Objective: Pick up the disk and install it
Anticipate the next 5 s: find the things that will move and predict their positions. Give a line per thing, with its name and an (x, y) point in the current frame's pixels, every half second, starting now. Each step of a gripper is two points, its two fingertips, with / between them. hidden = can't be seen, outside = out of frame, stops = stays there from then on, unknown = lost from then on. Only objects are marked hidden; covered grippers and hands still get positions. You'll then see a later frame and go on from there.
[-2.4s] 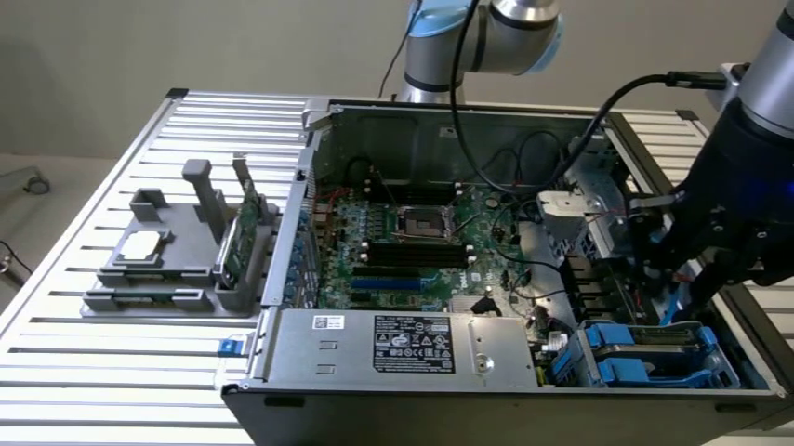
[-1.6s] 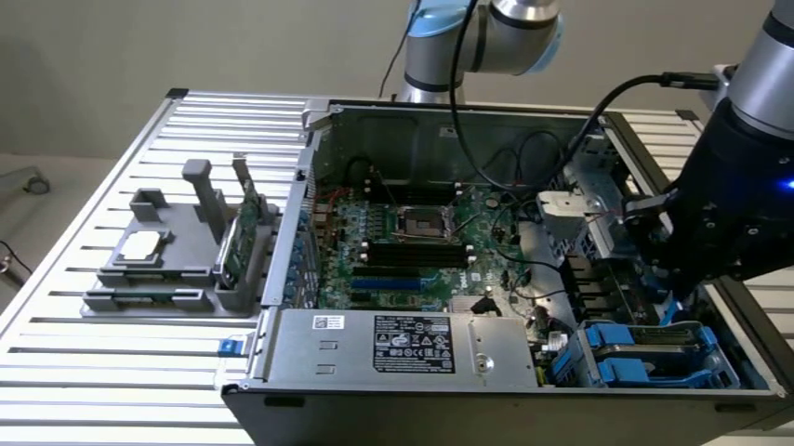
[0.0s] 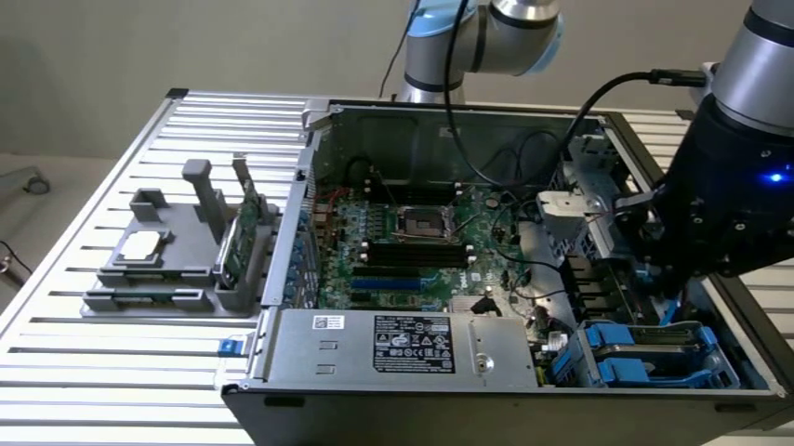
gripper: (665, 291)/(656, 289) (664, 289)/(655, 287) (664, 289)/(655, 287) (666, 291)/(657, 289) (667, 294)/(658, 292) (665, 296)/(656, 294) (663, 302)/(653, 300) (667, 310)/(658, 308) (670, 313)/(660, 311) stops

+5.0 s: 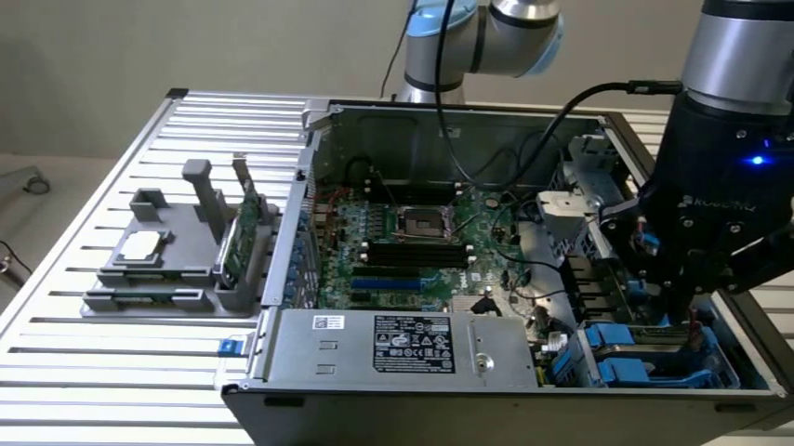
gripper: (669, 316)/(659, 315) (665, 318)/(655, 316) (667, 319)/(647, 316) (672, 320)/(642, 314) (681, 320)/(652, 314) (690, 320)/(660, 315) (692, 323)/(662, 317) (700, 326)/(670, 320) (709, 329)/(679, 322) (716, 333)/(685, 326) (718, 338)/(686, 330)

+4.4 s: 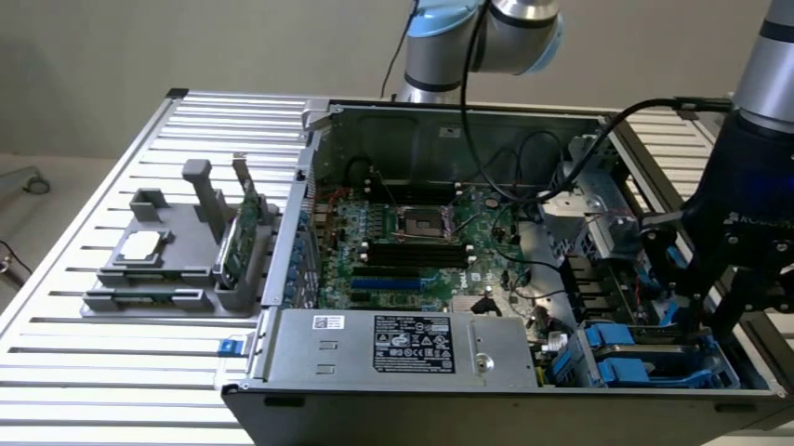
gripper: (716, 332)/(685, 326) (717, 337)/(686, 329) (717, 341)/(686, 332) (714, 343)/(683, 334) (709, 346)/(678, 335) (703, 348)/(672, 336) (697, 347)/(668, 334) (699, 344)/(669, 331) (711, 337)/(680, 324) (725, 337)/(693, 323) (729, 341)/(697, 327)

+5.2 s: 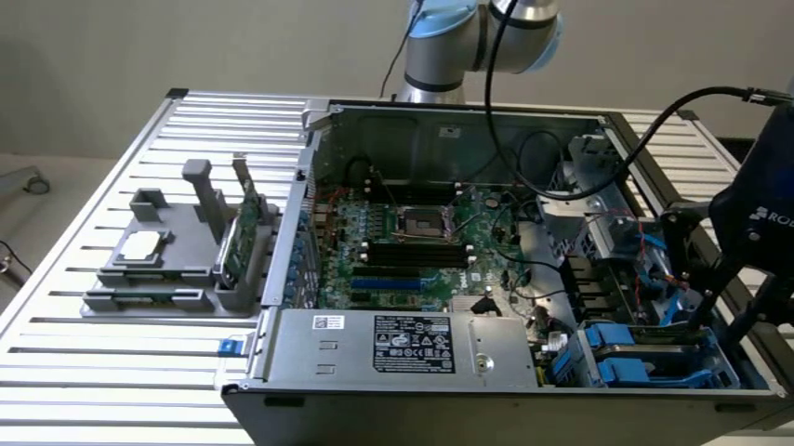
gripper: (727, 341)/(696, 326) (719, 340)/(689, 325) (713, 344)/(684, 328) (712, 344)/(683, 328) (709, 342)/(681, 325) (708, 342)/(680, 325) (710, 345)/(683, 327) (715, 350)/(687, 332) (716, 354)/(688, 335) (713, 352)/(686, 333) (705, 345)/(680, 325)

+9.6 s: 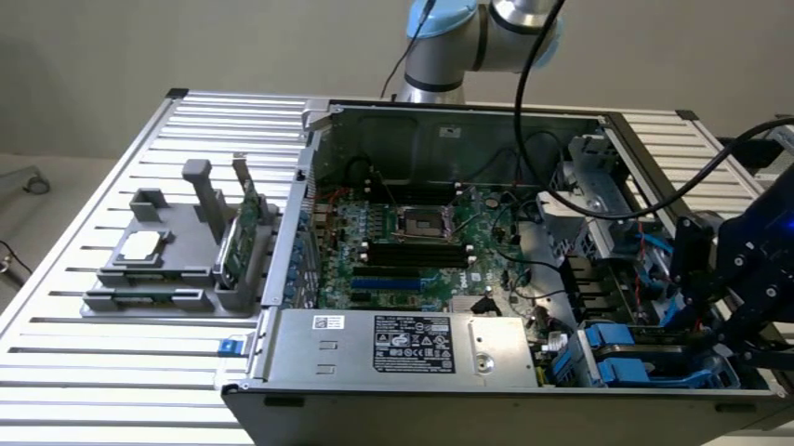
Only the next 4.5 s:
gripper: (696, 353)/(677, 330) (693, 350)/(683, 337) (692, 349)/(686, 341) (689, 349)/(683, 341) (688, 347)/(682, 339) stops

